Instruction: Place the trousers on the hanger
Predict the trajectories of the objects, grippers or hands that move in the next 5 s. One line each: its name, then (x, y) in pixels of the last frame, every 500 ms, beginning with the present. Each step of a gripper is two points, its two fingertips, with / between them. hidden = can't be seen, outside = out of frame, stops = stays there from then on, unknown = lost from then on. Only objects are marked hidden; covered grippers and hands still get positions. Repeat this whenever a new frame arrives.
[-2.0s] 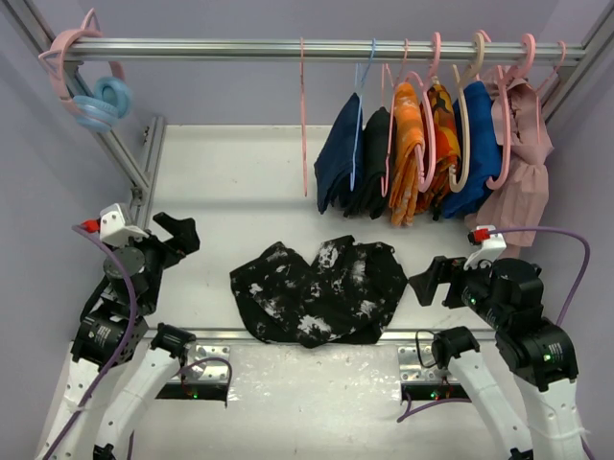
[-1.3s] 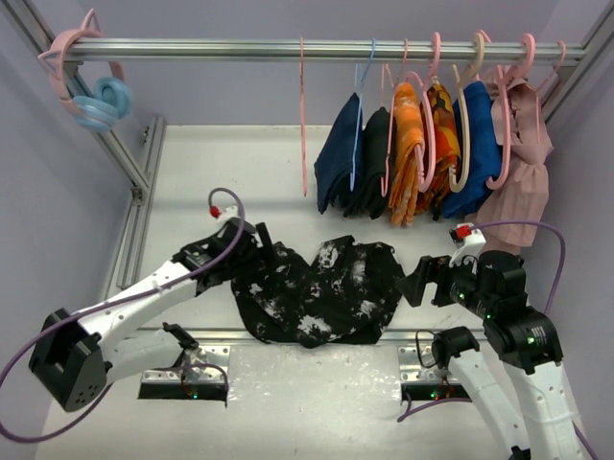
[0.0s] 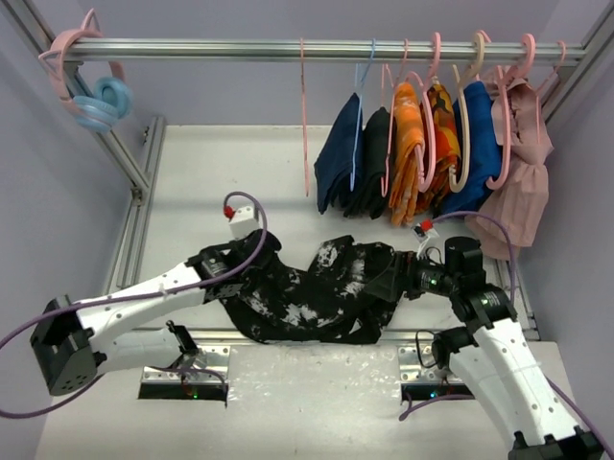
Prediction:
black and white patterned trousers: (312, 292) (294, 274) (275, 262) (258, 247) (251, 241) (251, 234) (276, 218) (315, 254) (297, 270) (307, 286) (307, 286)
left gripper: (272, 250)/(269, 257) (165, 236)/(169, 241) (155, 203)/(159, 208) (150, 173)/(155, 177) (149, 164)/(154, 168) (145, 162)/(150, 165) (149, 173)/(154, 177) (210, 217)/(214, 220) (173, 230)/(179, 234) (195, 222)/(213, 224) (187, 281)/(204, 281)
right gripper: (366, 287)/(391, 301) (342, 294)/(364, 298) (347, 297)/(361, 303) (332, 305)/(343, 312) (290, 322)/(300, 331) (309, 319)/(314, 324) (397, 280)/(402, 284) (422, 279)/(427, 283) (416, 279)/(424, 285) (387, 270)/(407, 287) (324, 297)/(352, 324)

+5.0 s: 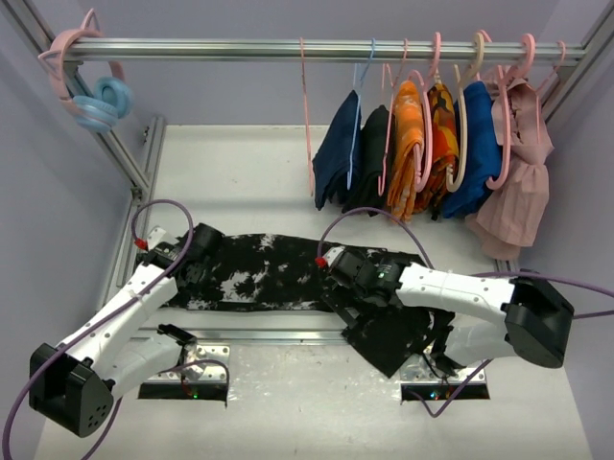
black and white patterned trousers: (307, 286) (307, 286) (307, 286) (307, 286) (320, 274) (328, 270) (333, 279) (318, 282) (293, 277) (267, 261) (245, 251)
left gripper: (187, 281)/(204, 281) (193, 311)/(211, 303) (163, 200)/(202, 216) (143, 190)/(188, 215) (175, 211)/(208, 228) (200, 233)/(223, 243) (206, 280)/(213, 275) (199, 259)/(204, 262) (180, 230)/(185, 234) (155, 184)/(160, 188) (129, 165)/(134, 169)
right gripper: (324, 297)/(352, 324) (315, 285)/(341, 314) (234, 317)/(272, 328) (221, 308)/(238, 314) (244, 258)/(252, 262) (259, 237)/(264, 241) (268, 254)/(276, 260) (275, 281)/(296, 299) (336, 285)/(350, 320) (359, 295)/(370, 320) (346, 290)/(366, 311)

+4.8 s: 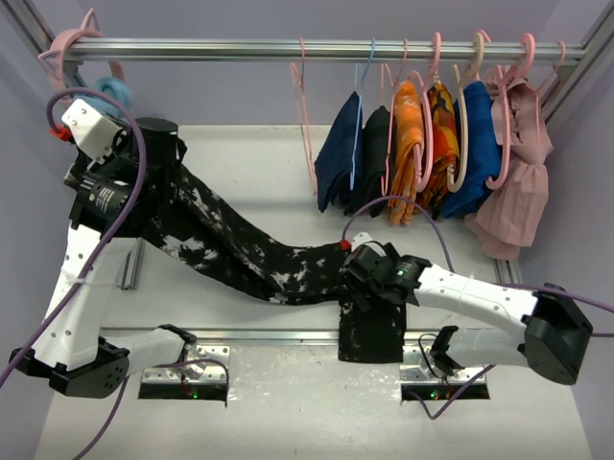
black and white patterned trousers: (248, 252) (242, 249) (244, 241) (246, 237) (242, 248) (235, 260) (244, 267) (247, 271) (238, 272) (228, 274) (228, 274)
left gripper: (131, 169)/(136, 172) (126, 159)/(130, 163) (124, 156)/(129, 159) (126, 158)/(131, 162) (125, 172)/(130, 176) (117, 186)/(121, 190) (127, 196)/(132, 199) (124, 205)/(129, 208) (103, 212)/(108, 216) (92, 213)/(97, 217) (96, 211)/(100, 215)
right gripper: (346, 287)/(366, 310) (346, 293)/(366, 312) (359, 267)/(370, 277) (370, 247)/(374, 250) (364, 257)/(374, 274) (343, 268)/(358, 298) (372, 254)/(375, 286) (396, 247)/(393, 274) (397, 246)/(396, 265) (385, 239)/(386, 270) (397, 240)/(398, 263)

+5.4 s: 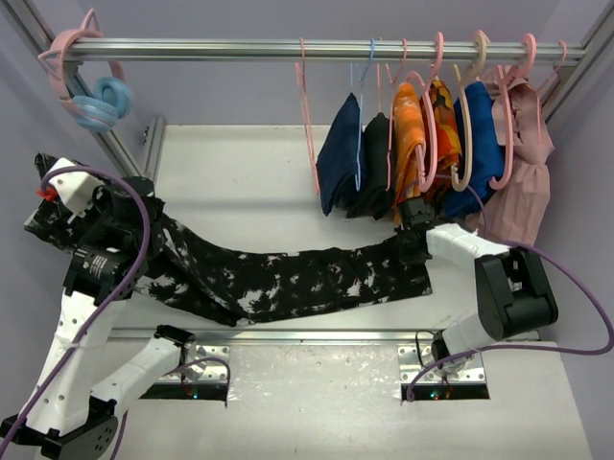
black and white patterned trousers: (228, 274) (234, 274) (239, 273) (241, 273) (245, 273) (279, 277) (280, 282) (274, 286) (283, 284) (288, 283) (288, 282)
left gripper: (97, 209)/(102, 213) (100, 207)/(105, 211) (103, 205)/(108, 209) (106, 203)/(111, 207) (114, 199)/(118, 203) (164, 194)/(168, 198) (165, 184)/(185, 194) (180, 181)/(209, 202) (188, 208)/(207, 223) (213, 235)/(233, 235) (232, 259)/(261, 241)
right gripper: (403, 252)/(405, 263) (413, 252)/(413, 262) (423, 252)/(423, 262) (378, 238)/(378, 273) (364, 252)/(360, 284) (401, 259)/(391, 287) (389, 254)/(383, 289) (359, 245)/(358, 285) (392, 262)/(404, 288) (382, 259)/(393, 286) (360, 239)/(354, 277)

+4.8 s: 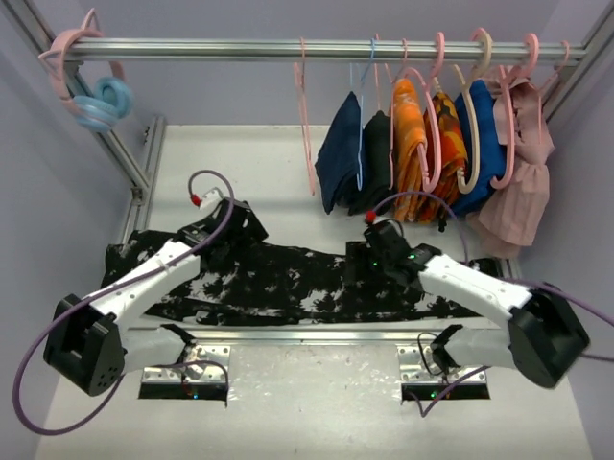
black and white patterned trousers: (288, 283) (288, 282) (288, 278) (288, 276) (288, 276) (280, 270) (257, 256) (256, 259) (255, 262) (250, 261) (273, 270)
left gripper: (240, 249)/(266, 236) (223, 269)/(255, 246) (164, 257)/(189, 250) (129, 268)/(151, 260) (136, 276)/(151, 271) (130, 248)/(136, 248) (121, 198)/(126, 201) (155, 215)/(160, 219) (190, 232)/(194, 237) (203, 234)/(206, 240) (238, 244)/(241, 250)
right gripper: (349, 243)/(348, 283) (371, 235)/(361, 270) (369, 241)/(363, 279) (366, 243)/(364, 284) (363, 245)/(362, 287) (347, 251)/(348, 289) (309, 259)/(314, 291) (317, 267)/(322, 300) (324, 275)/(331, 309) (287, 272)/(298, 304) (316, 275)/(326, 308)

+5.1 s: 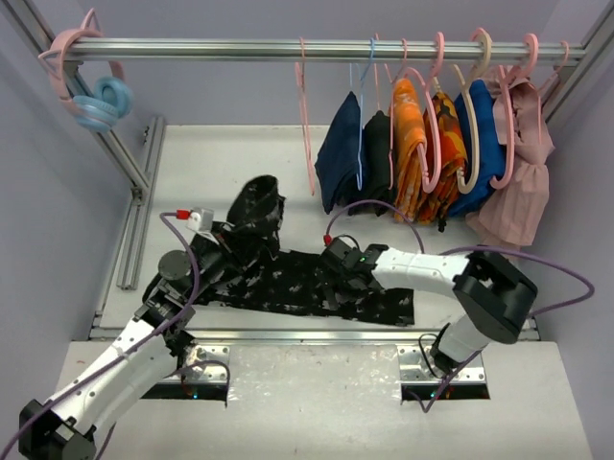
black and white patterned trousers: (276, 271) (299, 278) (316, 284) (329, 287) (329, 287) (324, 288) (322, 289) (321, 288) (310, 279) (298, 276) (306, 275)
left gripper: (244, 245)/(247, 251) (283, 265)/(285, 271) (323, 282)/(326, 301) (308, 279)/(324, 297) (199, 234)/(246, 210) (214, 246)/(239, 234) (224, 252)/(234, 247) (225, 253)/(231, 250) (208, 246)/(214, 242) (188, 249)/(195, 246) (166, 204)/(192, 219)
right gripper: (321, 275)/(331, 309) (349, 270)/(356, 309) (368, 259)/(369, 302) (377, 247)/(372, 291) (374, 244)/(370, 286) (363, 249)/(358, 286) (362, 258)/(358, 287) (365, 271)/(364, 290) (357, 275)/(356, 286) (341, 276)/(346, 283) (338, 267)/(349, 272)

